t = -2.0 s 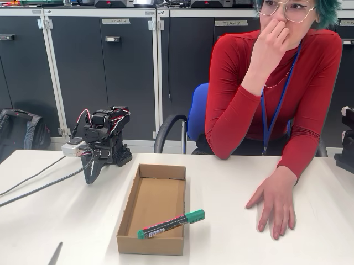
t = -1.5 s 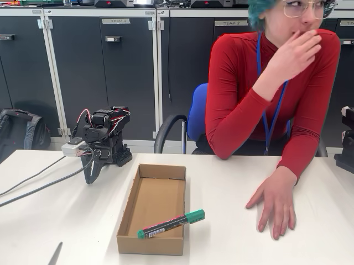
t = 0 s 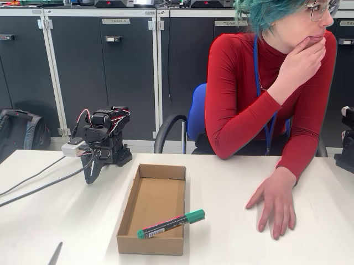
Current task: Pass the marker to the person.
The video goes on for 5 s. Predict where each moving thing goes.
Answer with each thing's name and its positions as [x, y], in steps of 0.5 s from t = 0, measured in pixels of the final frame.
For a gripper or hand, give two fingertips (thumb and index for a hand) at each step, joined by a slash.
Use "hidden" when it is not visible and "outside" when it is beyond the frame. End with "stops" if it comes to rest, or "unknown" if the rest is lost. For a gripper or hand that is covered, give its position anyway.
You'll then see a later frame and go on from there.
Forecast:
hand on the left: [309, 38]/[325, 38] [308, 40]/[326, 40] [297, 39]/[319, 39] [282, 35]/[310, 39] [265, 30]/[298, 38] [258, 28]/[292, 38] [258, 28]/[293, 40] [261, 30]/[295, 42] stops
hand on the right: [246, 208]/[261, 231] [246, 208]/[261, 231] [246, 208]/[261, 231] [246, 208]/[261, 231] [294, 200]/[272, 223] [311, 189]/[266, 211] [292, 182]/[249, 202] [297, 184]/[249, 203] [296, 184]/[247, 202] [295, 184]/[247, 203] [292, 185]/[246, 205]
gripper: [90, 186]/[90, 186] [92, 186]/[92, 186] [87, 182]/[91, 182] [34, 191]/[38, 192] [38, 209]/[37, 211] [102, 196]/[103, 196] [127, 216]/[130, 214] [142, 222]/[149, 221] [148, 231]/[155, 230] [160, 232]/[169, 230] [161, 235]/[170, 234]

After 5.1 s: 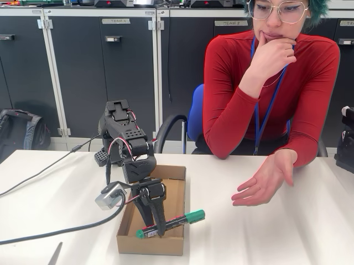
green-capped marker: [171, 224] [172, 224] [174, 226] [174, 225] [172, 224] [169, 222] [167, 220] [165, 216] [178, 206] [208, 184] [231, 170]
gripper: [161, 235]/[169, 234] [162, 235]/[168, 234] [162, 236]/[170, 235] [162, 235]/[170, 234] [161, 231]/[170, 229] [159, 230]/[163, 229] [159, 228]/[162, 227] [156, 223]/[159, 221] [168, 213]/[172, 210] [205, 184]/[210, 179] [234, 167]/[239, 162]

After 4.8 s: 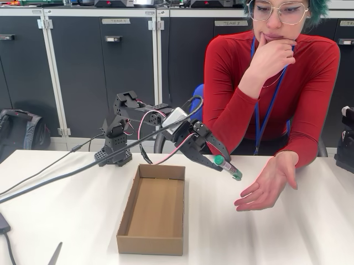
green-capped marker: [228, 167] [236, 174] [240, 180] [236, 187] [234, 191] [234, 192] [261, 210] [327, 244] [344, 245] [293, 185] [264, 142]
hand on the left: [262, 33]/[296, 43] [262, 33]/[296, 43] [261, 33]/[296, 43] [261, 33]/[296, 43] [261, 32]/[296, 43] [261, 32]/[296, 43] [260, 32]/[295, 42] [258, 32]/[292, 42] [248, 32]/[283, 38] [260, 71]/[278, 89] [257, 125]/[261, 133]
hand on the right: [296, 189]/[249, 210] [293, 192]/[246, 211] [288, 198]/[240, 213] [281, 209]/[232, 218] [278, 212]/[226, 218] [276, 209]/[227, 215] [293, 222]/[259, 224] [334, 252]/[338, 243] [342, 244]/[353, 245] [291, 181]/[300, 191] [262, 140]/[254, 157]
gripper: [225, 164]/[229, 158] [239, 177]/[243, 171] [242, 173]/[246, 167] [228, 192]/[231, 186] [230, 193]/[233, 187] [230, 193]/[234, 186] [230, 194]/[238, 181] [230, 196]/[239, 182] [227, 195]/[236, 183] [220, 199]/[228, 187] [215, 199]/[224, 188]

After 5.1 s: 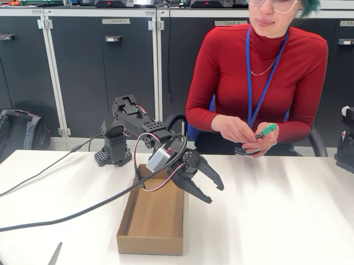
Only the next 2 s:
green-capped marker: [261, 135] hidden hidden hidden [175, 168]
hand on the left: [255, 136]/[257, 141] [178, 145]/[165, 152] [177, 152]/[165, 159] [176, 158]/[165, 165] [175, 162]/[165, 169]
hand on the right: [258, 134]/[246, 151] [249, 158]/[252, 168] [249, 160]/[251, 169] stops
gripper: [215, 199]/[224, 187] [205, 197]/[215, 185] [164, 205]/[178, 192] [89, 199]/[102, 188] [56, 192]/[67, 182]

